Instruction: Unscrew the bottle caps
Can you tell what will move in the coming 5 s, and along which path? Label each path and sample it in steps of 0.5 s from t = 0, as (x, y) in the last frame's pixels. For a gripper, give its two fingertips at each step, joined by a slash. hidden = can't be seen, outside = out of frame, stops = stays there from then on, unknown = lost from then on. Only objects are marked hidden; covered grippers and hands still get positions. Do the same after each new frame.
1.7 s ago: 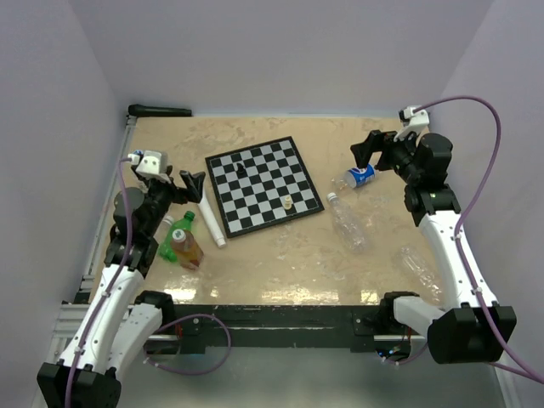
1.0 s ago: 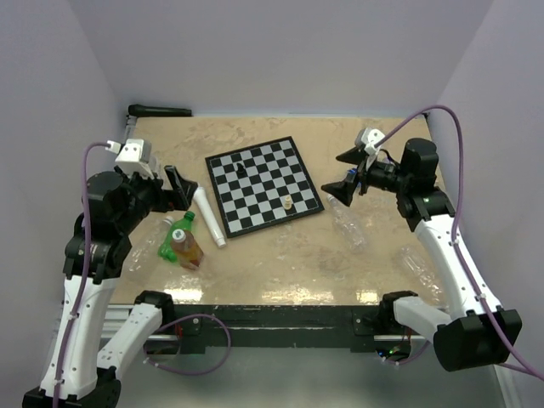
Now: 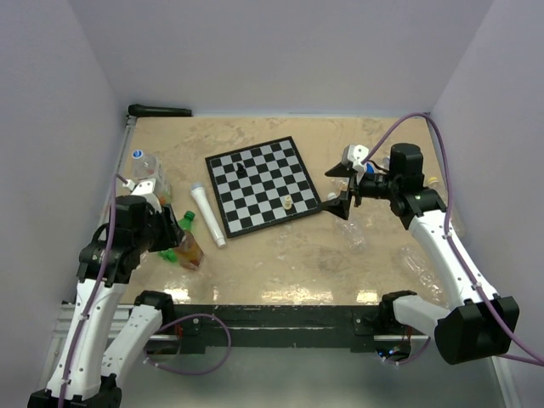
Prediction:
amber tea bottle with white cap: (187, 250) (189, 250) (210, 242) (251, 232) (285, 225) (299, 215) (305, 211) (307, 214) (312, 216) stops
robot's left gripper: (168, 234)/(183, 232) (175, 236)/(185, 234) (190, 230)/(200, 230) (232, 218)/(239, 220) (263, 204)/(269, 207) (281, 196)/(287, 200) (284, 190)/(290, 194) (273, 189)/(285, 198) (237, 185)/(257, 207) (253, 191)/(266, 215) (272, 201)/(279, 223)
robot's right gripper: (318, 205)/(325, 174) (318, 204)/(325, 174) (314, 211)/(319, 180) (311, 222)/(311, 188) (310, 221)/(312, 189) (303, 225)/(304, 197) (298, 229)/(296, 206) (298, 224)/(296, 212) (306, 227)/(305, 212) stops

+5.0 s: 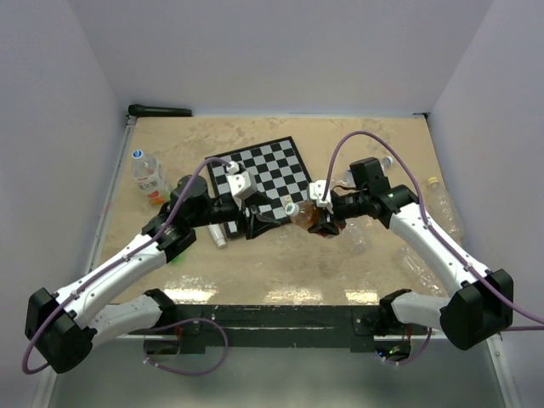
robot's left gripper: (273, 202)/(280, 223) (286, 199)/(291, 215) (291, 206)/(293, 216) (290, 203)/(294, 211) (283, 203)/(289, 202) (264, 193)/(278, 220) (285, 200)/(288, 227) (292, 204)/(293, 219) (292, 207)/(293, 217) (283, 204)/(289, 205) (259, 190)/(281, 196)

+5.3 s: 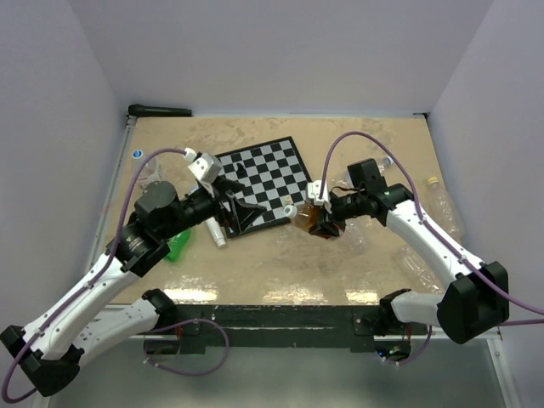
robot's left gripper: (245, 186)/(266, 207) (257, 201)/(268, 233) (270, 202)/(277, 235) (279, 207)/(284, 235) (290, 206)/(293, 225) (293, 211)/(295, 221) (284, 209)/(291, 209) (258, 191)/(281, 201) (249, 187)/(270, 213) (254, 187)/(270, 219) (256, 190)/(270, 223)

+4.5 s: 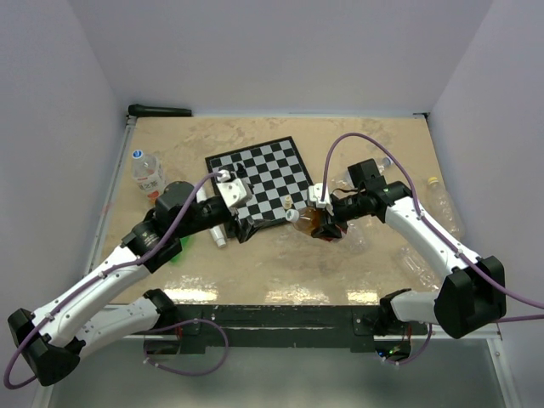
robot's left gripper: (254, 187)/(270, 219) (256, 190)/(270, 223) (257, 191)/(270, 225) (259, 192)/(270, 227) (272, 196)/(280, 230) (289, 202)/(293, 229) (294, 215)/(295, 222) (287, 214)/(292, 217) (275, 205)/(292, 216) (266, 198)/(277, 231) (285, 201)/(287, 235)

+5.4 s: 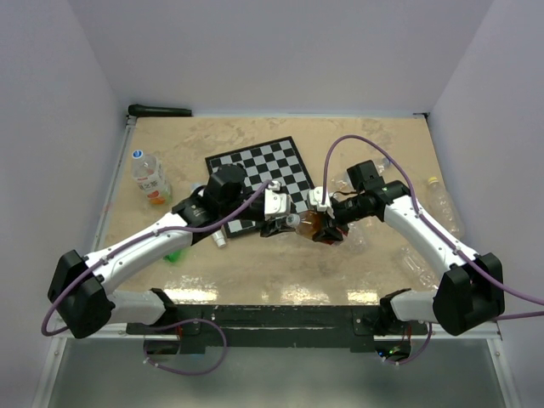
robot's left gripper: (295, 208)/(295, 229) (294, 213)/(295, 222) (287, 213)/(293, 215) (265, 196)/(287, 205) (251, 186)/(271, 213) (265, 189)/(276, 223) (272, 192)/(280, 227) (277, 193)/(283, 229) (279, 193)/(283, 229) (280, 194)/(284, 230) (283, 197)/(285, 232)

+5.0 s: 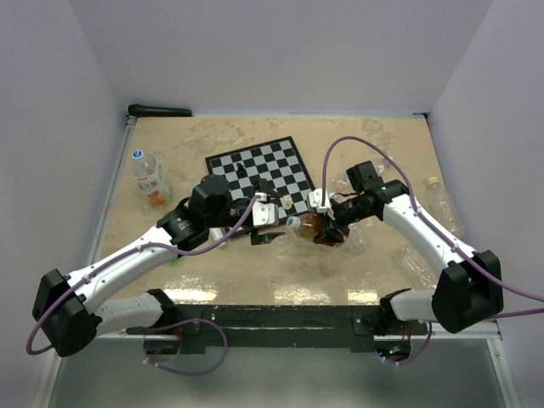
robot's left gripper: (283, 197)/(285, 232) (285, 200)/(287, 233) (286, 199)/(288, 232) (289, 199)/(291, 230) (295, 210)/(294, 230) (294, 217)/(295, 224) (287, 215)/(293, 214) (283, 213)/(289, 210) stops

